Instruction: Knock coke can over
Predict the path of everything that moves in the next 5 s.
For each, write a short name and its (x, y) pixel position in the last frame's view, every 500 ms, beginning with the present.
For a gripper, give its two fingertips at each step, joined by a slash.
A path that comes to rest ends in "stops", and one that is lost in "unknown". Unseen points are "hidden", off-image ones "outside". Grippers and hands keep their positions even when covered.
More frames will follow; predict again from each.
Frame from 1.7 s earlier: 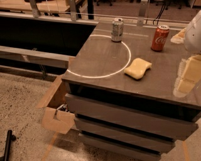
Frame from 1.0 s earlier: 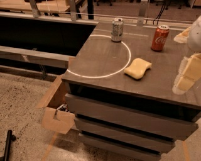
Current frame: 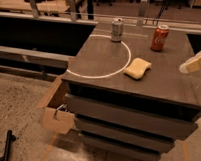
robot gripper: (181, 69)/(200, 39) (183, 72)/(200, 46) (186, 75)/(200, 53) (180, 70)/(200, 50) (175, 62)/(200, 43) (170, 58)/(199, 41) (164, 54)/(193, 39) (158, 51)/(186, 37) (154, 48)/(180, 34) (150, 44)/(175, 31) (147, 42)/(166, 30)

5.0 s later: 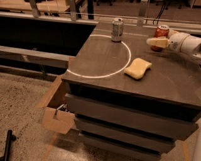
red coke can: (160, 38) (163, 37) (165, 32) (166, 29) (167, 31) (167, 34) (167, 38) (166, 44) (163, 49) (161, 52) (161, 50)
robot gripper: (147, 42)/(166, 30) (151, 38)/(163, 30) (154, 35)/(161, 26) (156, 34)/(160, 23) (161, 40)/(159, 26) (165, 46)/(159, 29) (167, 51)/(158, 34) (166, 56)/(157, 41) (163, 61)/(155, 46) (160, 62)/(154, 47) (160, 61)/(154, 46)

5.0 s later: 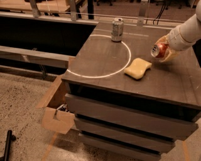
red coke can: (161, 50) (161, 50) (158, 50) (155, 50) (151, 51) (154, 53) (157, 55) (162, 58) (166, 62) (167, 63) (167, 63)
robot gripper: (160, 61)/(154, 46) (161, 62)/(154, 44) (163, 63)/(155, 40) (167, 65)/(155, 35) (171, 67)/(156, 30) (173, 64)/(164, 26) (177, 63)/(172, 25) (179, 63)/(178, 25) (181, 62)/(184, 24) (181, 61)/(184, 23) (180, 61)/(184, 23)

